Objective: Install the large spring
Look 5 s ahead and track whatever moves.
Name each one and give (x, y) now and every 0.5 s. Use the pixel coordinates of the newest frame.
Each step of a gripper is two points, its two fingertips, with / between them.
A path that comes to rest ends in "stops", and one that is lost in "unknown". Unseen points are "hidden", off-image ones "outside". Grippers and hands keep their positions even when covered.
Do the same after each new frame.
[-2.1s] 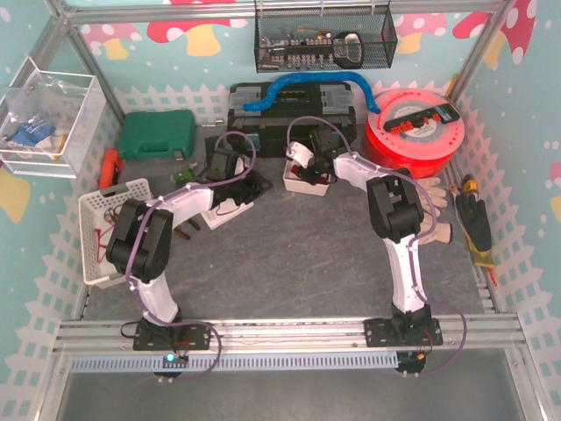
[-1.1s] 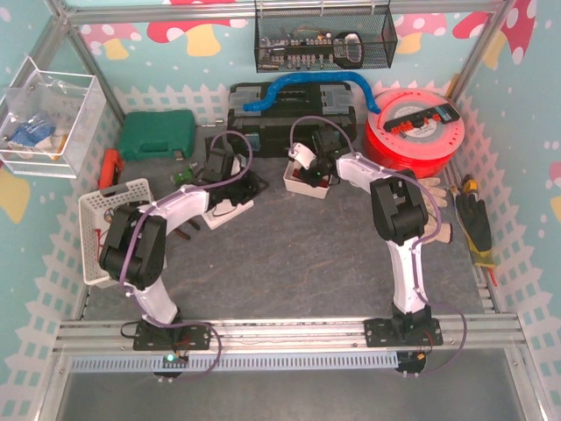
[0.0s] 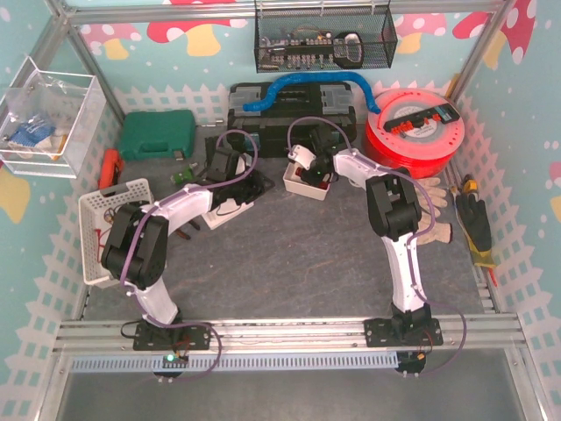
large red spring: (301, 173) (299, 161) (290, 161) (285, 162) (284, 159) (280, 160) (261, 162) (217, 169) hidden hidden hidden
robot's left gripper: (264, 191)/(274, 185) (261, 177)/(275, 167) (270, 159)/(281, 150) (274, 161)/(286, 151) (274, 160)/(283, 151) (279, 158)/(282, 155) (253, 155)/(258, 151) (200, 170)/(207, 166) (190, 184)/(197, 180) (187, 186)/(195, 182) (190, 188)/(198, 185)
robot's right gripper: (303, 179)/(307, 173) (302, 169)/(306, 163) (292, 168)/(296, 161) (285, 170)/(289, 163) (282, 166)/(287, 158) (280, 166)/(284, 159) (280, 181)/(297, 160) (293, 168)/(319, 152) stops

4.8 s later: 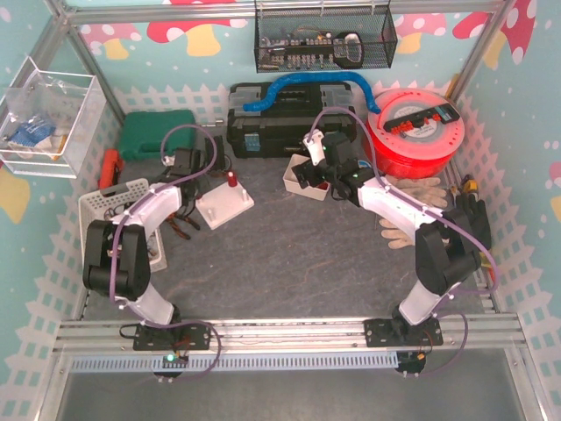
large red spring: (322, 186) (322, 186) (322, 186) (322, 186) (322, 187) (322, 190) (319, 194) stops
robot's left gripper: (190, 188)/(197, 184) (188, 190)/(204, 183) (216, 177)/(227, 170) (271, 163)/(280, 161) (285, 172)/(294, 170) (287, 173)/(289, 173) (286, 174)/(287, 174) (284, 162)/(294, 166) (261, 156)/(270, 150) (284, 182)/(293, 175) (286, 185)/(293, 179)
robot's right gripper: (294, 169)/(320, 153) (292, 164)/(318, 150) (309, 176)/(323, 172) (311, 171)/(330, 168) (322, 176)/(344, 172) (319, 176)/(340, 170) (318, 184)/(338, 178) (316, 187)/(332, 181) (307, 190)/(318, 184) (301, 196)/(313, 190) (308, 189)/(311, 187)

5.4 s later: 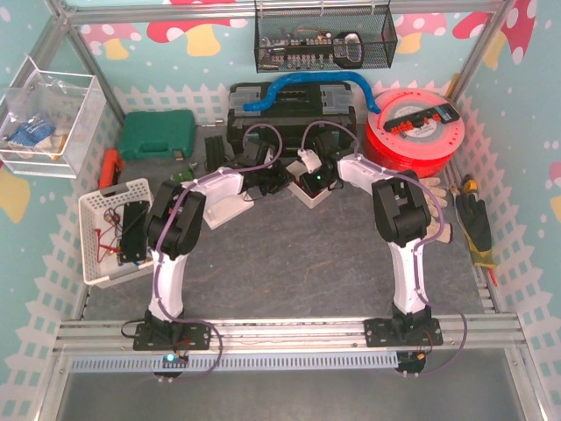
large red spring: (299, 184) (298, 182) (297, 181) (297, 180) (299, 174) (286, 160) (268, 156) (263, 160) (256, 165) hidden hidden
robot's left gripper: (288, 184)/(295, 179) (288, 184)/(295, 179) (283, 177)/(289, 172) (285, 178)/(290, 174) (280, 179)/(288, 172) (251, 156)/(263, 146) (257, 161)/(267, 153) (262, 162)/(266, 157) (252, 164)/(256, 160) (242, 178)/(250, 177) (238, 182)/(246, 181)
robot's right gripper: (300, 189)/(308, 185) (300, 181)/(307, 177) (291, 179)/(299, 175) (295, 183)/(302, 179) (299, 182)/(305, 179) (291, 162)/(297, 156) (262, 168)/(266, 160) (260, 164)/(265, 156) (258, 183)/(270, 164) (265, 175)/(287, 153) (280, 168)/(306, 150)

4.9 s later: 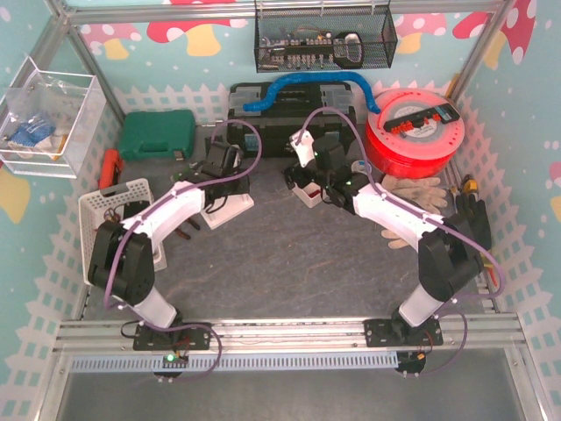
large red spring: (314, 193) (314, 193) (314, 193) (314, 193) (314, 193) (314, 193) (314, 193) (314, 193) hidden (309, 184) (296, 184)
robot's left gripper: (238, 181)/(246, 180) (241, 183)/(249, 183) (241, 182)/(249, 182) (238, 184)/(246, 184) (239, 190)/(249, 190) (246, 170)/(259, 168) (278, 155)/(288, 155) (287, 165)/(296, 166) (286, 175)/(287, 175) (285, 187)/(287, 186) (286, 186)/(287, 186)
robot's right gripper: (279, 167)/(305, 148) (281, 168)/(307, 150) (283, 166)/(310, 149) (281, 168)/(307, 150) (281, 168)/(307, 151) (308, 174)/(335, 168) (318, 180)/(339, 180) (324, 177)/(346, 175) (323, 177)/(345, 175) (316, 172)/(330, 172) (300, 176)/(313, 178)

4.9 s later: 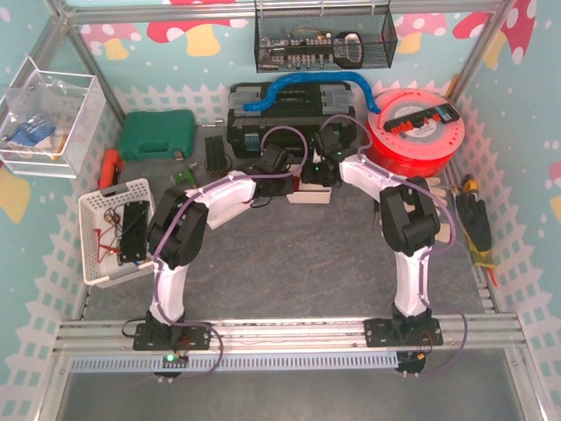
large red spring: (296, 183) (297, 185) (298, 183) (304, 182) hidden (282, 160) (277, 160) (269, 164) (258, 171) hidden hidden
robot's left gripper: (286, 186)/(287, 186) (288, 186)/(288, 186) (288, 184)/(289, 184) (282, 183)/(292, 180) (255, 149)/(267, 142) (249, 151)/(260, 146) (262, 167)/(272, 163) (266, 167)/(275, 163) (260, 170)/(265, 167) (210, 188)/(218, 186) (203, 198)/(211, 196)
robot's right gripper: (302, 176)/(315, 177) (293, 182)/(307, 184) (294, 179)/(306, 181) (299, 178)/(306, 178) (295, 157)/(302, 154) (278, 166)/(282, 158) (267, 166)/(270, 157) (264, 168)/(267, 159) (260, 176)/(267, 157) (277, 190)/(297, 167) (280, 186)/(302, 164)

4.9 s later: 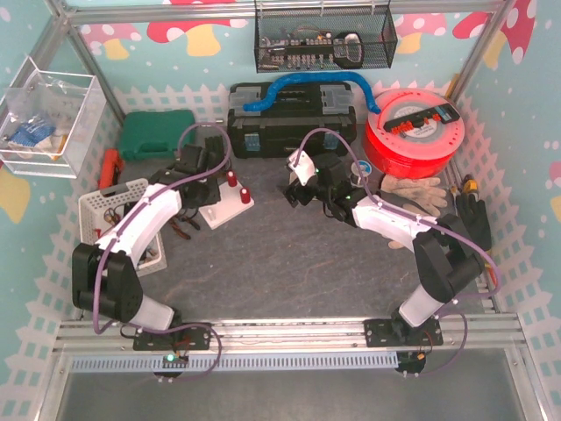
robot's left gripper: (203, 196)/(212, 195) (204, 203)/(212, 201) (204, 204)/(212, 202) (204, 206)/(212, 205) (206, 209)/(214, 208) (204, 202)/(222, 199) (191, 176)/(223, 173) (168, 184)/(199, 178) (173, 186)/(203, 184) (168, 191)/(199, 188) (167, 190)/(199, 187)
robot's right gripper: (279, 187)/(301, 164) (280, 185)/(303, 163) (282, 186)/(305, 164) (283, 187)/(306, 166) (283, 187)/(306, 166) (298, 181)/(326, 165) (355, 166)/(388, 166) (367, 167)/(399, 166) (361, 171)/(391, 166) (371, 189)/(402, 185) (377, 192)/(409, 189)

